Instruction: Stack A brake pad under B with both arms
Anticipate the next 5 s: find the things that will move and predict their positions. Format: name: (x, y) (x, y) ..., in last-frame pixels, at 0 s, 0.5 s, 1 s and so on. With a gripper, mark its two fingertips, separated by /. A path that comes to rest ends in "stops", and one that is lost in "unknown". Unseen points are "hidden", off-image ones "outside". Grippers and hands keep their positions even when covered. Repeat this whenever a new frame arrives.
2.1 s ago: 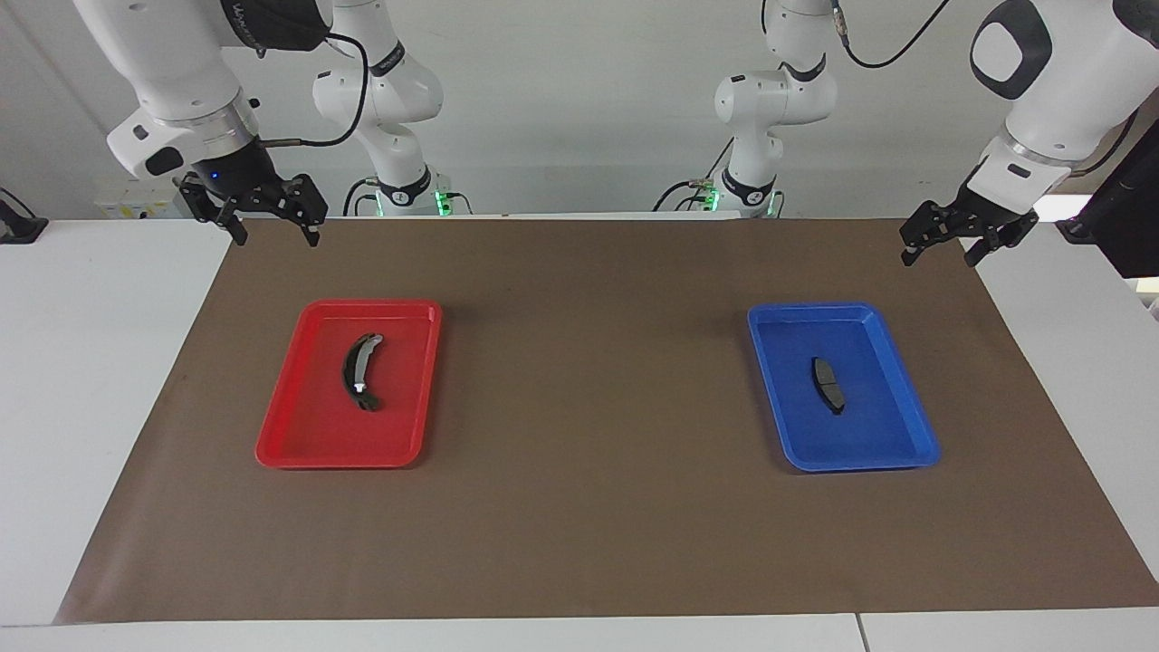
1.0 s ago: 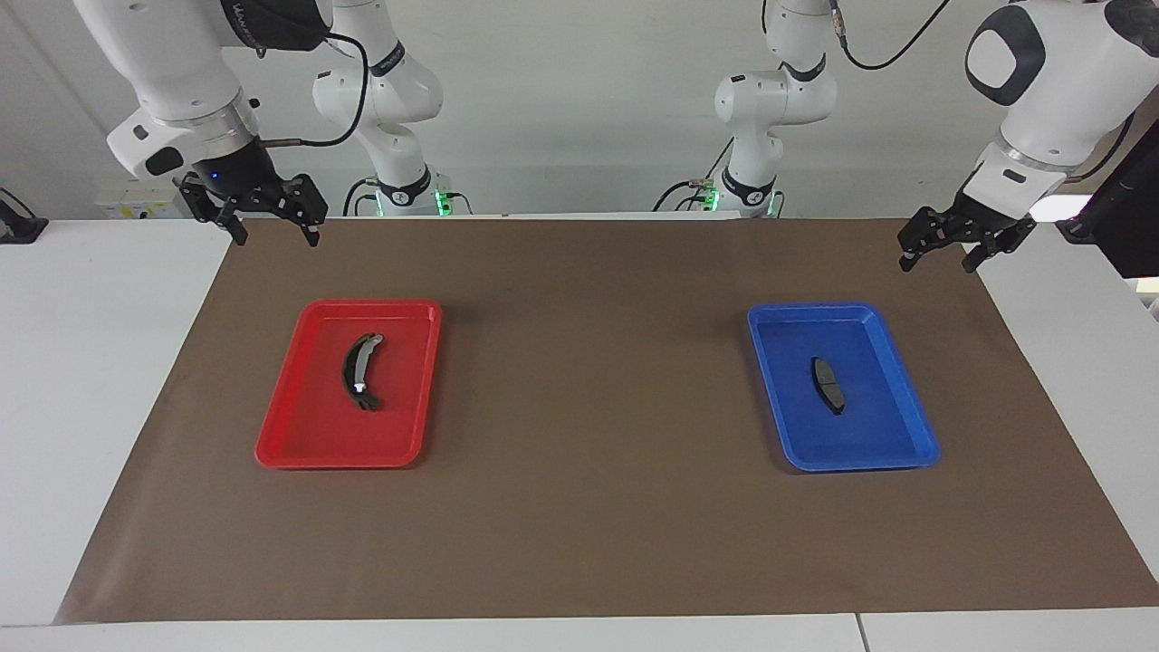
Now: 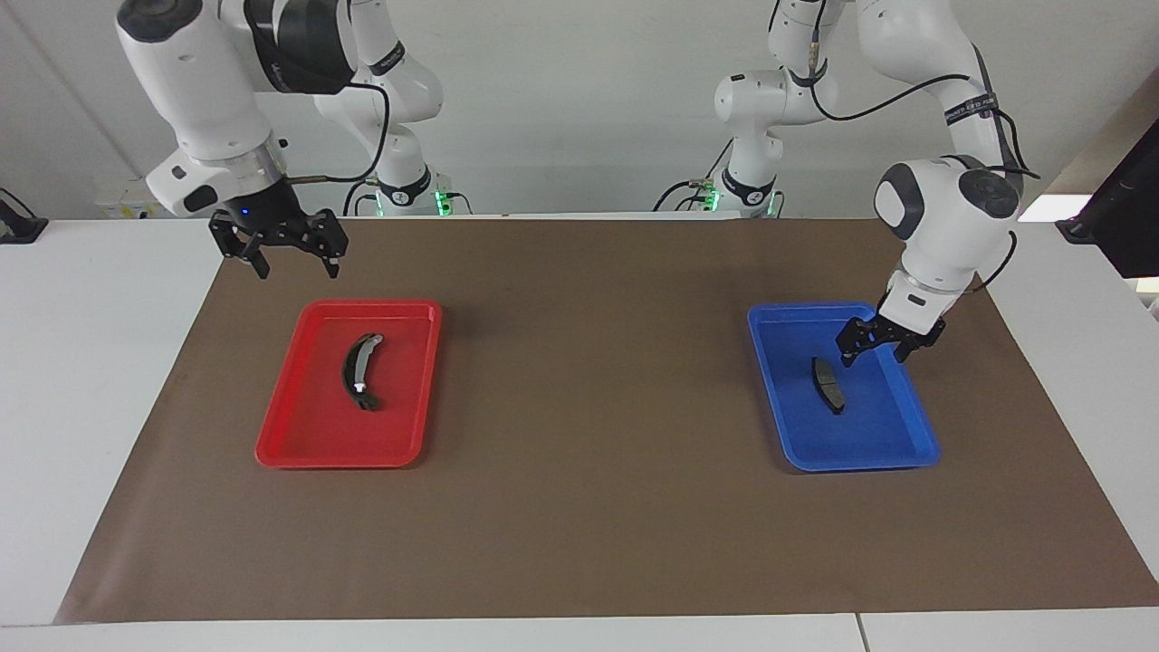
curved brake shoe: (362, 371) (362, 371) (362, 371) (362, 371) (362, 371) (362, 371) (365, 370) (370, 368) (395, 365) (428, 363) (506, 364)
small dark brake pad: (828, 384) (828, 384) (828, 384) (833, 385) (835, 386) (780, 382) (694, 378) (628, 377) (612, 375) stops
robot's left gripper: (852, 363)/(900, 357) (826, 376)/(871, 368) (817, 386)/(860, 378) (824, 388)/(848, 384) (826, 386)/(845, 383) (787, 385)/(808, 384) (662, 366)/(683, 366) (609, 378)/(629, 377) (598, 378)/(619, 376) (638, 389)/(686, 381) (761, 374)/(814, 369)
robot's right gripper: (267, 275)/(331, 275) (313, 343)/(370, 341) (330, 373)/(382, 369) (327, 381)/(377, 375) (328, 377)/(376, 372) (331, 379)/(375, 374) (347, 378)/(369, 375) (351, 374)/(375, 370) (377, 370)/(401, 367) (399, 369)/(423, 365) (486, 367)/(510, 363)

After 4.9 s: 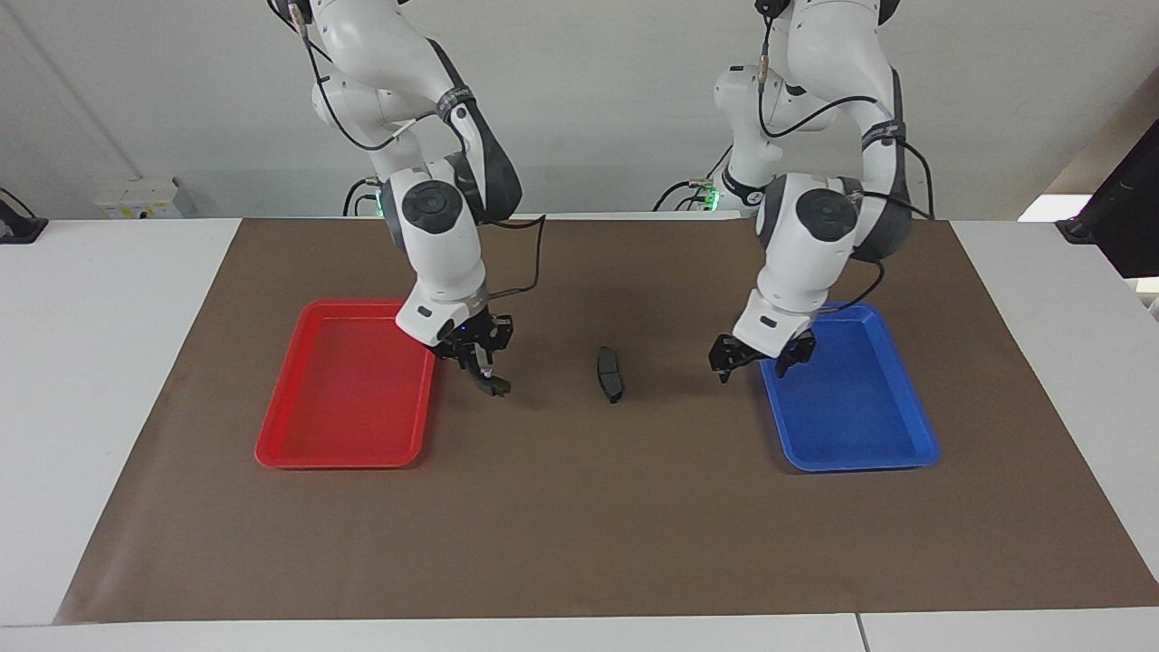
curved brake shoe: (485, 362) (566, 367) (601, 366) stops
robot's left gripper: (727, 380)/(778, 374) (863, 354)/(920, 350) (933, 294)/(992, 292) (923, 268)/(981, 267) (920, 268)/(978, 268) (923, 261)/(981, 260) (930, 267)/(990, 266) stops
robot's right gripper: (461, 366)/(485, 362) (549, 372)/(571, 368) (581, 370)/(603, 368) (585, 372)/(607, 370) (589, 375)/(611, 373) (588, 376)/(609, 375) (588, 376)/(609, 375) (579, 376)/(617, 374) (531, 377)/(583, 379) (397, 345)/(459, 353) (286, 280)/(350, 289)

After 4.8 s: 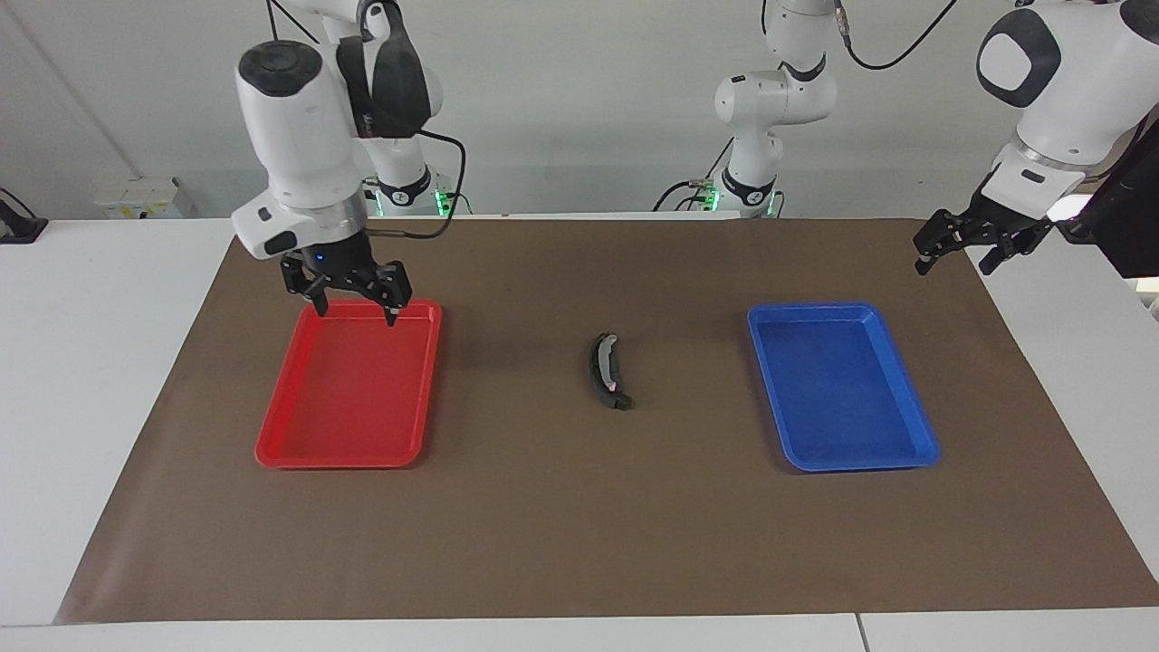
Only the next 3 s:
robot's right gripper: (326, 313)/(389, 322) (250, 235)/(314, 244) (229, 219)/(293, 226) (236, 212)/(302, 217) (240, 213)/(306, 218) (226, 218)/(292, 224) (222, 221)/(287, 228)

